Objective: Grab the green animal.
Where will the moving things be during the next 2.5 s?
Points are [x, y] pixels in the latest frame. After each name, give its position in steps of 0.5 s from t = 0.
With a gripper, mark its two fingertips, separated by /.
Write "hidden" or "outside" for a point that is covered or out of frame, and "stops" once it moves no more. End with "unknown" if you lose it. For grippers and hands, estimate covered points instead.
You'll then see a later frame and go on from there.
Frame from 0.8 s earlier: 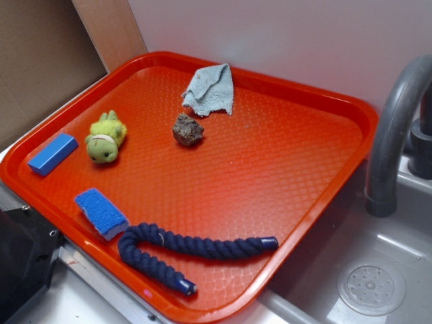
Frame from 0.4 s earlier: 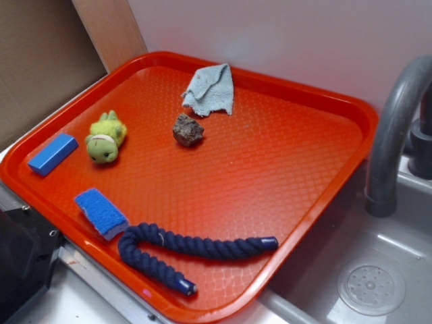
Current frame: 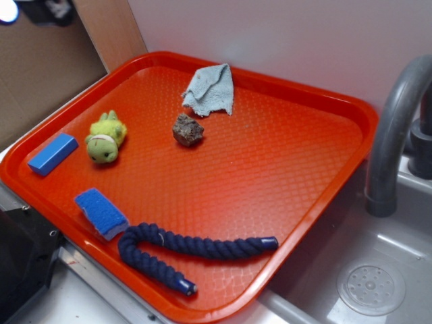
green plush animal: [106, 138] [106, 138] [106, 138] [105, 137] [102, 133] [101, 79]
robot's right gripper: [11, 11]/[55, 13] [79, 56]/[131, 53] [78, 93]/[123, 97] [92, 126]/[131, 129] [98, 130]/[129, 132] [115, 61]/[142, 69]

